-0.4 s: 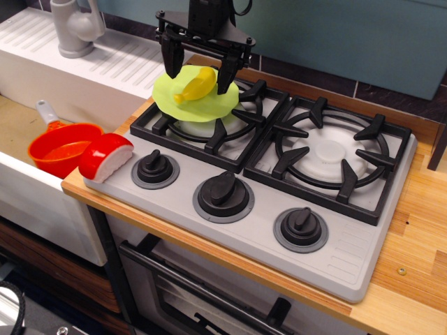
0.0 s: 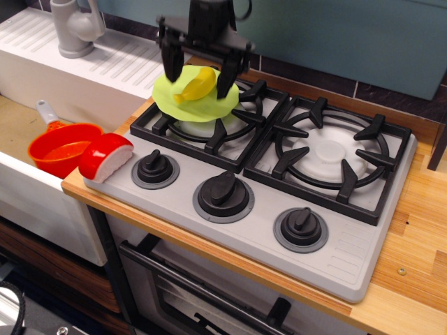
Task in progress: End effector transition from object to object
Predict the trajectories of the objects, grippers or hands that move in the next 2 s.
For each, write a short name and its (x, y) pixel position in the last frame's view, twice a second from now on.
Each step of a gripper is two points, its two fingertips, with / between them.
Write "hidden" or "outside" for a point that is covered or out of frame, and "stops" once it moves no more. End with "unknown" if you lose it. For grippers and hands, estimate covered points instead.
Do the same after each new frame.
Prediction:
black gripper: (172, 81)/(221, 98) (158, 82)/(208, 101) (129, 92)/(178, 111) (111, 110)/(160, 131) (92, 139)/(141, 161)

